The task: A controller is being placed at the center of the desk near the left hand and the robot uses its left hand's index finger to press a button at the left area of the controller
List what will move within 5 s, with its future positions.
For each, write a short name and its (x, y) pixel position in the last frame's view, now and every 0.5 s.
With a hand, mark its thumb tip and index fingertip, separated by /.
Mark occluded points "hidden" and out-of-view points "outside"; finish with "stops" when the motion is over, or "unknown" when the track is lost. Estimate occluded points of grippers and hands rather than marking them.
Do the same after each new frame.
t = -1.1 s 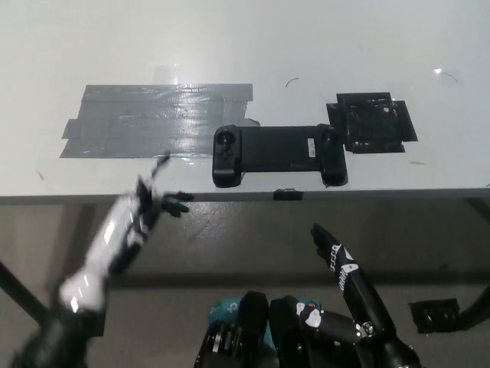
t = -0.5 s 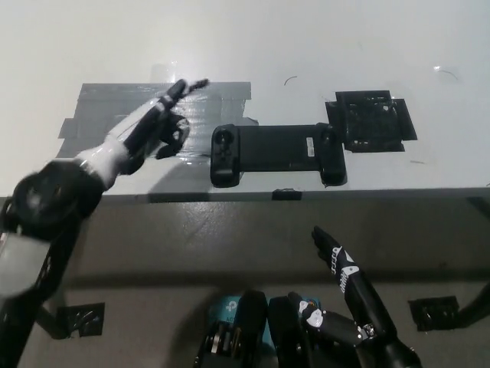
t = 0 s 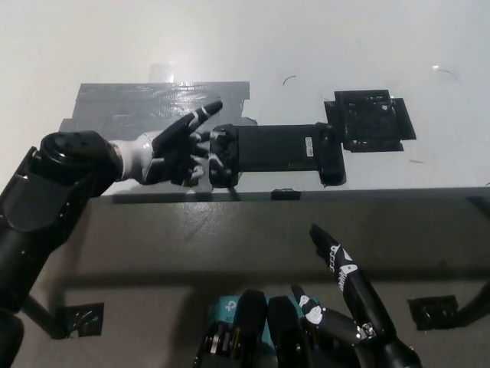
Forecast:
left hand: (220, 104)/(226, 135) (222, 118)/(229, 152) (204, 109)/(223, 149) (201, 109)/(221, 151) (207, 107)/(222, 147) (211, 103)/(222, 143) (206, 102)/(219, 143) (206, 104)/(219, 144) (214, 108)/(226, 147) (215, 109)/(227, 147) (222, 115)/(226, 148)
right hand: (295, 287)/(313, 225) (296, 284)/(313, 222) (298, 284)/(312, 222) (299, 281)/(311, 221) (299, 277)/(310, 218) (299, 272)/(309, 216) stops

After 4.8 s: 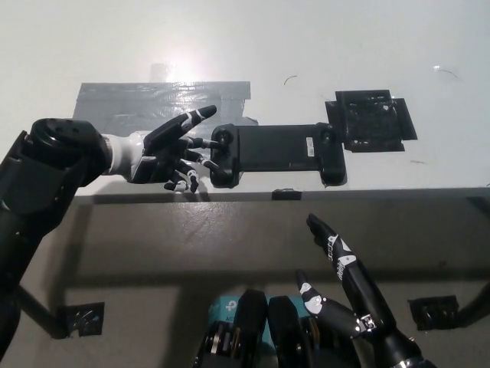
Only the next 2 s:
left hand: (215, 109)/(227, 147) (232, 124)/(225, 150) (238, 133)/(223, 152) (228, 123)/(228, 150) (201, 150)/(231, 160)

